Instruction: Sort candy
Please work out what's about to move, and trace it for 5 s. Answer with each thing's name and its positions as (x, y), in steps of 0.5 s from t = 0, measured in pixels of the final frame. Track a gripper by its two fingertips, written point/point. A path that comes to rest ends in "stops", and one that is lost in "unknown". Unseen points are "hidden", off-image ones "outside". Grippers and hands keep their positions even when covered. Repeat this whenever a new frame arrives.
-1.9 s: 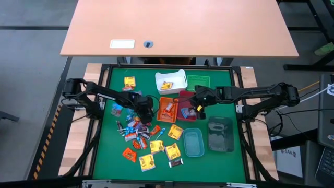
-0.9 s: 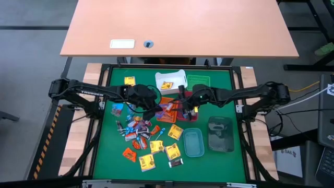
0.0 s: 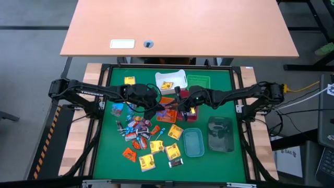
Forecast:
purple candy packet: (164, 110) (165, 107) (188, 101) stops
robot's left gripper: (164, 109)/(164, 109) (164, 101)/(165, 104) (162, 91)/(164, 94) (158, 84)/(160, 87) (149, 88)/(151, 91) (132, 112)/(134, 114) (125, 125)/(127, 128) (122, 129)/(124, 132) (125, 129)/(126, 132) (126, 132)/(126, 132) (137, 127)/(137, 127)
robot's right gripper: (166, 108)/(165, 106) (171, 104)/(171, 104) (191, 98)/(191, 98) (193, 95)/(192, 95) (193, 103)/(192, 98) (193, 104)/(192, 97) (193, 104)/(192, 97) (193, 104)/(192, 97) (193, 104)/(192, 97) (193, 104)/(192, 97) (189, 102)/(188, 96)

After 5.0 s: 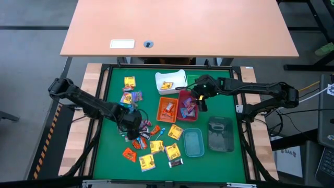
blue lollipop: hidden hidden (169, 94) (169, 92) (169, 91) (169, 91) (169, 92) (175, 83) (194, 79) (201, 79) (199, 82)
robot's left gripper: (137, 127)/(137, 127) (158, 109)/(158, 109) (169, 99)/(169, 99) (169, 94)/(169, 94) (170, 94)/(170, 94) (170, 93)/(170, 93) (170, 93)/(170, 93) (169, 91)/(171, 95) (168, 84)/(170, 88) (162, 73)/(165, 76) (148, 64)/(151, 67)
robot's right gripper: (189, 102)/(188, 96) (179, 99)/(178, 92) (173, 98)/(172, 91) (170, 94)/(169, 87) (169, 92)/(169, 87) (169, 91)/(169, 88) (169, 90)/(169, 89) (174, 81)/(174, 81) (195, 74)/(195, 74) (202, 78)/(202, 78) (203, 78)/(204, 76)

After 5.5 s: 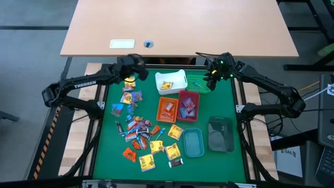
yellow candy packet: (129, 81) (129, 81) (129, 81) (129, 81) hidden hidden (158, 70) (163, 75) (165, 79) (164, 84) (164, 84)
robot's left gripper: (140, 61)/(144, 63) (128, 66)/(134, 67) (127, 74)/(133, 75) (128, 82)/(133, 83) (131, 82)/(132, 82) (136, 77)/(136, 77) (155, 69)/(155, 69) (165, 78)/(165, 78) (166, 78)/(168, 80) (167, 78)/(169, 81) (171, 109)/(170, 113)

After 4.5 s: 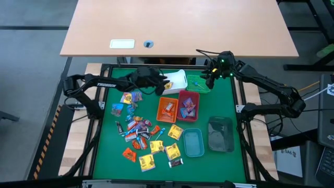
yellow candy packet: (157, 147) (157, 147) (157, 147) (157, 147) (157, 148) (161, 142) (164, 136) (171, 101) (165, 81) (170, 81) (177, 84)
robot's left gripper: (168, 79)/(170, 82) (170, 111)/(169, 116) (162, 135)/(161, 140) (159, 145)/(157, 150) (157, 147)/(155, 152) (157, 150)/(157, 150) (163, 139)/(163, 139) (170, 100)/(170, 100) (165, 80)/(165, 80) stops
robot's right gripper: (200, 76)/(201, 73) (200, 76)/(202, 73) (200, 77)/(202, 73) (200, 77)/(202, 73) (201, 78)/(202, 74) (201, 78)/(202, 74) (201, 78)/(202, 74) (200, 79)/(201, 75) (196, 84)/(197, 81) (186, 107)/(185, 102) (182, 131)/(180, 125)

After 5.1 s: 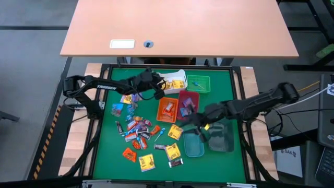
yellow candy packet: (173, 151) (173, 151) (173, 151) (173, 151) (172, 150) (172, 148) (170, 131) (169, 97) (171, 81) stops
robot's left gripper: (165, 79)/(166, 82) (168, 87)/(169, 90) (169, 92)/(170, 95) (169, 92)/(170, 96) (169, 92)/(170, 96) (167, 92)/(168, 96) (152, 99)/(153, 103) (141, 118)/(141, 121) (140, 121)/(140, 125) (141, 126)/(141, 129) (142, 126)/(143, 133)
robot's right gripper: (181, 133)/(179, 128) (175, 142)/(173, 137) (175, 149)/(173, 145) (174, 150)/(172, 145) (173, 149)/(172, 146) (172, 146)/(171, 145) (171, 127)/(171, 127) (170, 92)/(170, 92) (171, 76)/(171, 76) (171, 77)/(171, 72) (182, 79)/(181, 74)

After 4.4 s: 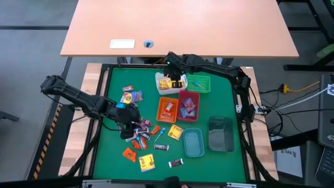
small red wrapped candy: (148, 123) hidden hidden hidden hidden (162, 118) (172, 108) (178, 106) (179, 106) hidden hidden
robot's left gripper: (141, 124)/(141, 128) (142, 126)/(143, 133) (144, 128)/(145, 134) (145, 130)/(145, 133) (149, 130)/(149, 132) (163, 116)/(164, 118) (173, 107)/(174, 109) (180, 107)/(180, 108) stops
robot's right gripper: (171, 76)/(171, 72) (179, 78)/(179, 72) (191, 89)/(191, 84) (193, 96)/(193, 92) (187, 101)/(186, 96) (184, 110)/(183, 105) (183, 116)/(181, 110) (177, 112)/(176, 107) (177, 116)/(175, 110) stops

